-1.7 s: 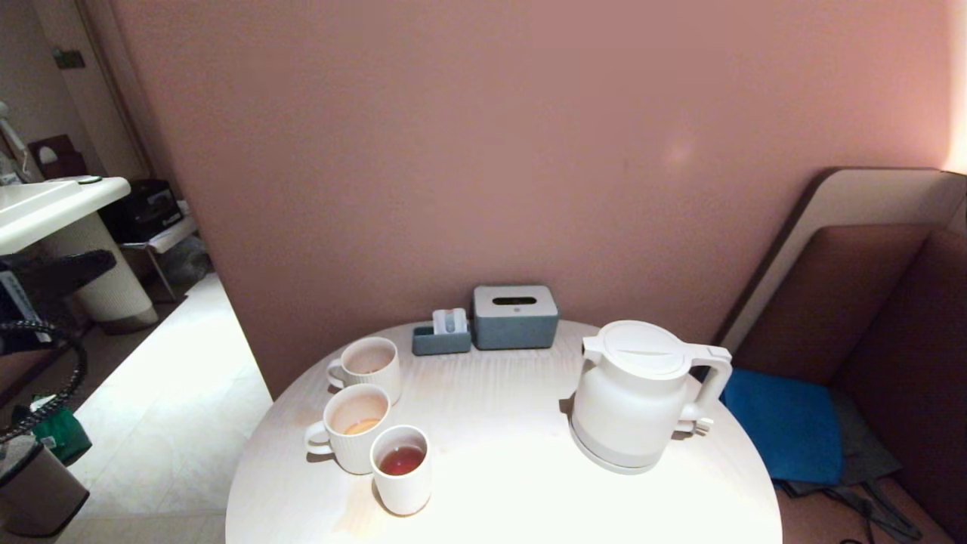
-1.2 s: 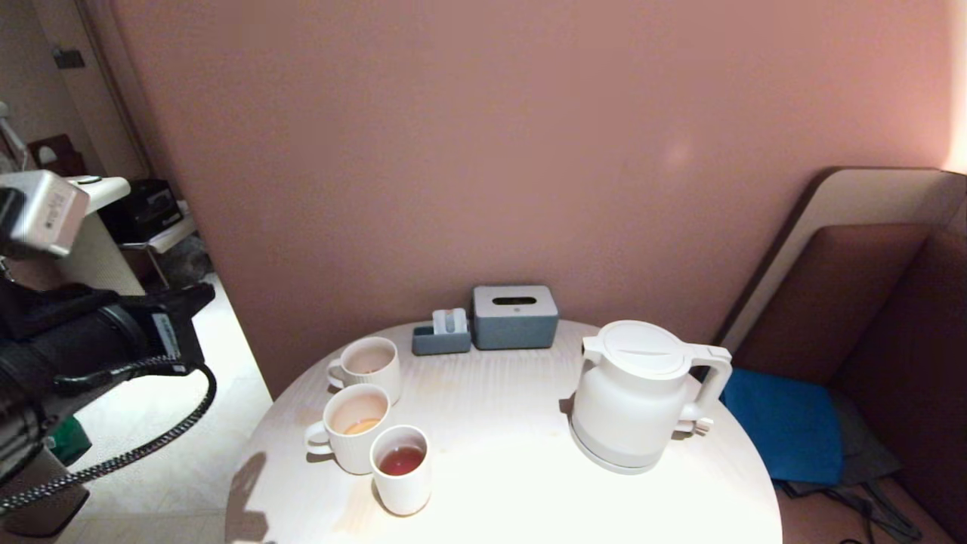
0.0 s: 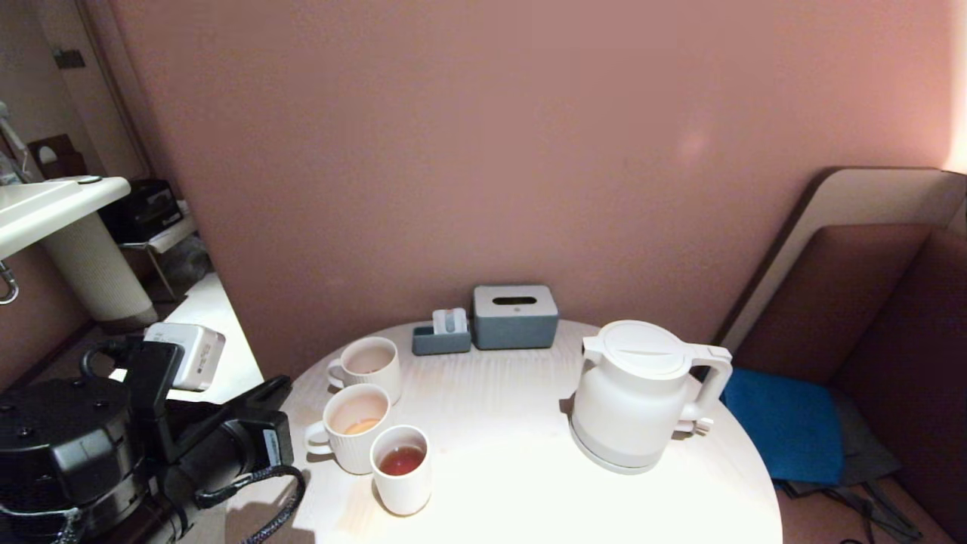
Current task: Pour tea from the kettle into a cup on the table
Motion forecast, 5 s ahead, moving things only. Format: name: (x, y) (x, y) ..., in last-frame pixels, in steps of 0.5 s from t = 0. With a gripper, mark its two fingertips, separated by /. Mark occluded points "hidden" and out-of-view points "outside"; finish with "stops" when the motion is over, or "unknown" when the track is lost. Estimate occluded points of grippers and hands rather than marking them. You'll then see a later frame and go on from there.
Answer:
white handleless cup: (402, 470) (398, 451) (394, 436) stops
robot's left gripper: (286, 371)/(290, 372) (291, 385)/(294, 385) (286, 389)/(289, 390) (291, 413)/(294, 413) (320, 420)/(323, 421) (346, 444)/(349, 444) (345, 456)/(376, 464) (334, 458)/(398, 473) (348, 448)/(423, 463) (354, 457)/(431, 472) (359, 441)/(437, 453)

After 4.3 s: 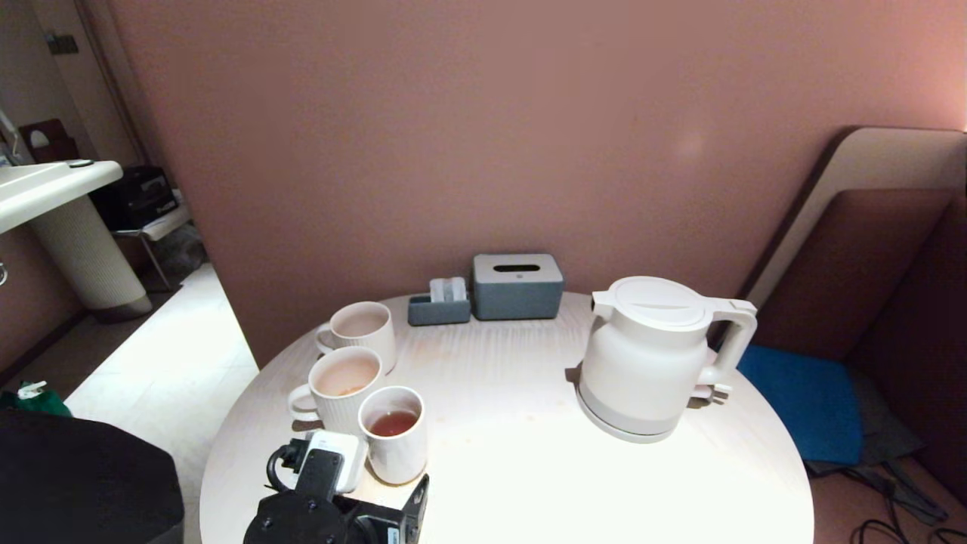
white handleless cup: (394, 435) (394, 435) (394, 435) (394, 435) (394, 434) (393, 431) (392, 430) (374, 440) (349, 456) (310, 448) (246, 411)
robot's left gripper: (352, 454)/(429, 470) (358, 449)/(435, 462) (362, 433)/(439, 442) (364, 424)/(440, 431) (367, 414)/(441, 419) (367, 411)/(440, 416) (374, 412)/(430, 415) (368, 410)/(426, 415) (335, 436)/(396, 443) (296, 431)/(362, 441) (231, 392)/(300, 399)

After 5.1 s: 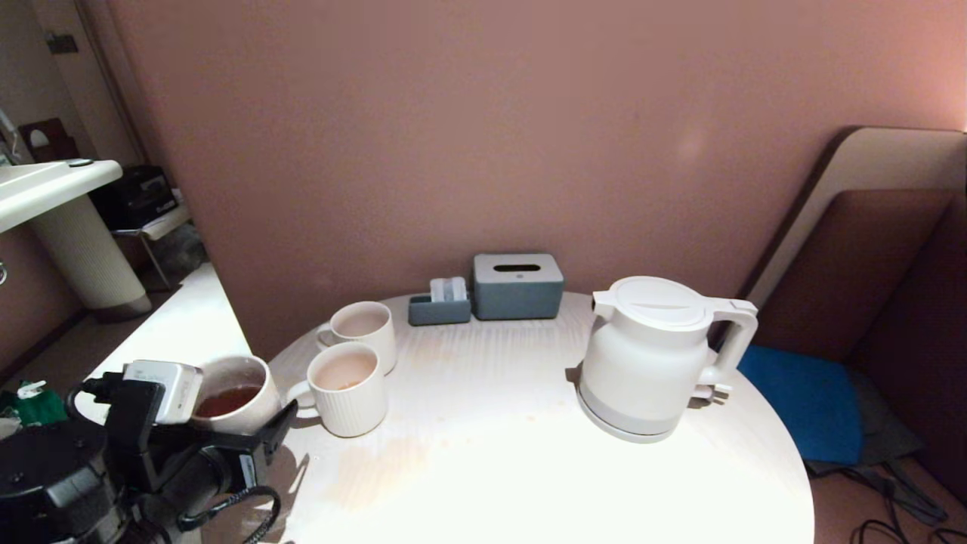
white handleless cup: (237, 406) (249, 372) (260, 337) (269, 312) (275, 306) (281, 300) (286, 300) (292, 308) (298, 317) stops
robot's left gripper: (223, 386)/(291, 392) (207, 313)/(272, 319) (234, 307)/(293, 317) (245, 292)/(301, 306) (245, 277)/(301, 295) (260, 264)/(313, 287) (264, 274)/(313, 303) (268, 275)/(314, 309) (280, 287)/(322, 324) (282, 286)/(322, 325) (286, 282)/(320, 324)

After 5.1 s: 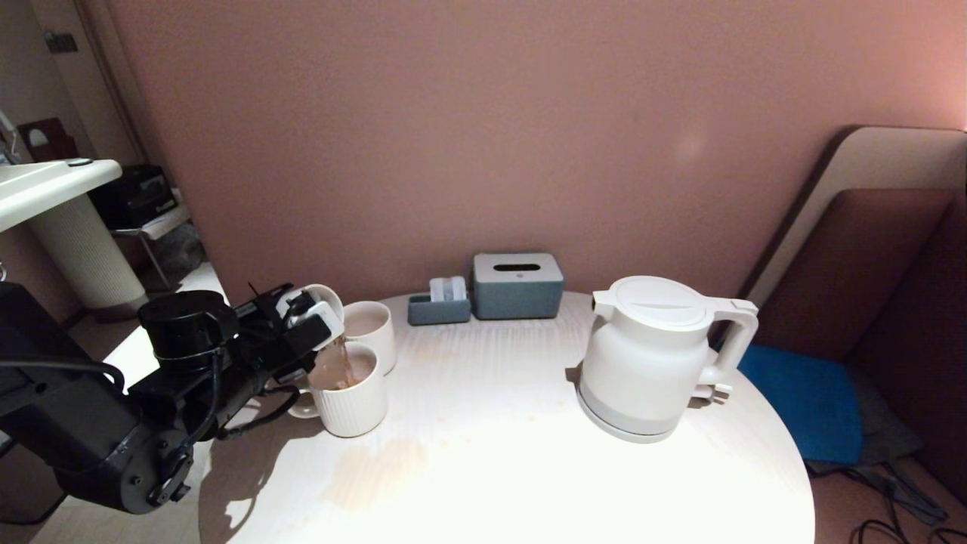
white handleless cup: (305, 319) (306, 318) (307, 317) (305, 300) (292, 283) (290, 265) (297, 255) (305, 249) (326, 254) (329, 259) (329, 264)
robot's left gripper: (288, 280)/(321, 324) (291, 278)/(323, 322) (291, 278)/(322, 322) (287, 261)/(330, 298) (268, 265)/(320, 288) (262, 241)/(312, 265) (278, 224)/(322, 251) (285, 219)/(325, 249) (307, 224)/(343, 259) (311, 227)/(344, 263) (314, 232)/(344, 270)

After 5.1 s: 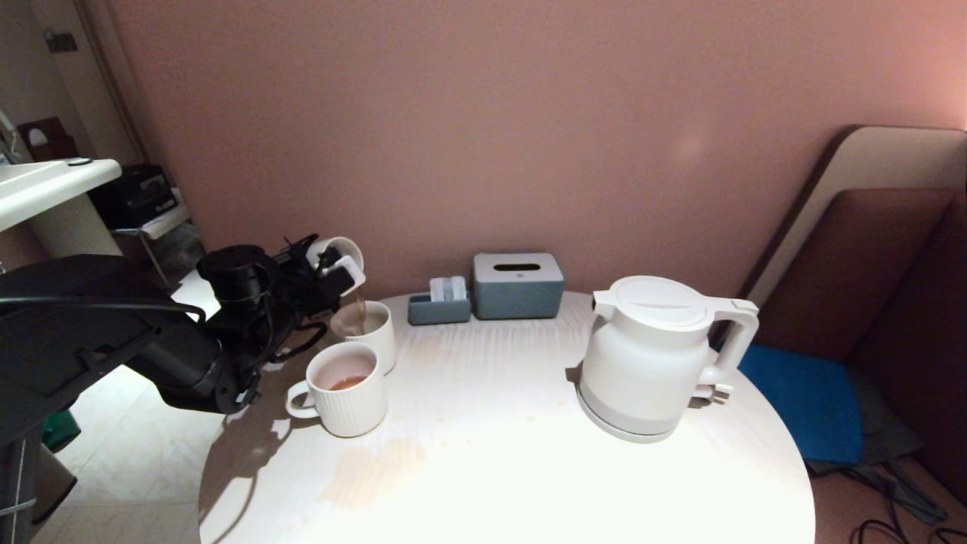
white handleless cup: (329, 264) (329, 265) (331, 270) (331, 272) (331, 273) (332, 277) (332, 278) (331, 277) (315, 269) (295, 260) (260, 253)
robot's left gripper: (314, 232)/(344, 270) (315, 229)/(342, 269) (317, 234)/(340, 275) (319, 232)/(337, 274) (321, 235)/(335, 277) (324, 241)/(335, 283) (325, 243)/(334, 284) (325, 242)/(334, 284) (319, 236)/(334, 278) (282, 228)/(314, 267) (242, 231)/(293, 255)

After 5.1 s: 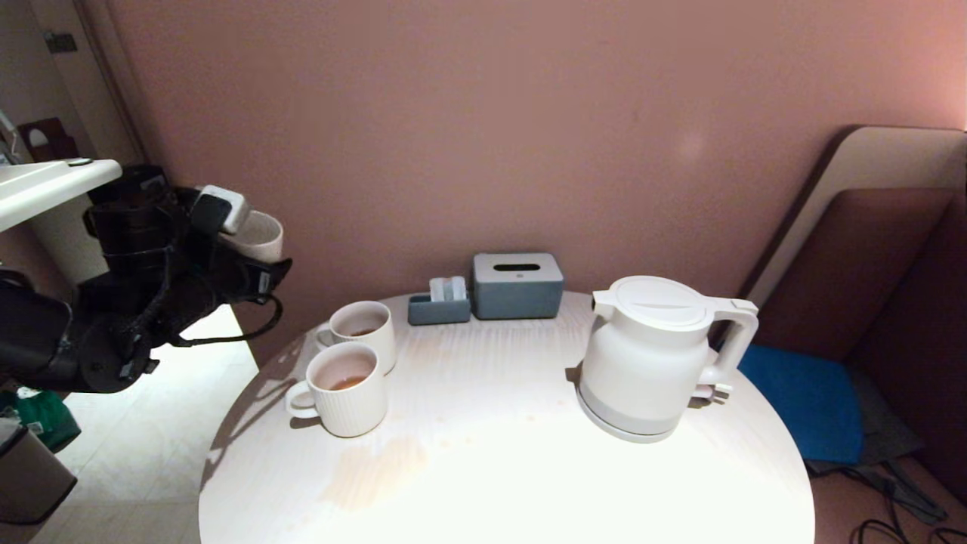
white handleless cup: (249, 251) (237, 319) (261, 367) (295, 410) (363, 408) (412, 412) (399, 428) (405, 419) (404, 425) (405, 432) (408, 435)
robot's left gripper: (234, 237)/(288, 254) (230, 309)/(285, 318) (238, 348)/(294, 372) (282, 378)/(336, 415) (361, 380)/(422, 411) (401, 389)/(463, 413) (383, 409)/(442, 427) (394, 397)/(453, 410) (389, 407)/(446, 420) (390, 415)/(446, 426) (394, 418)/(450, 429)

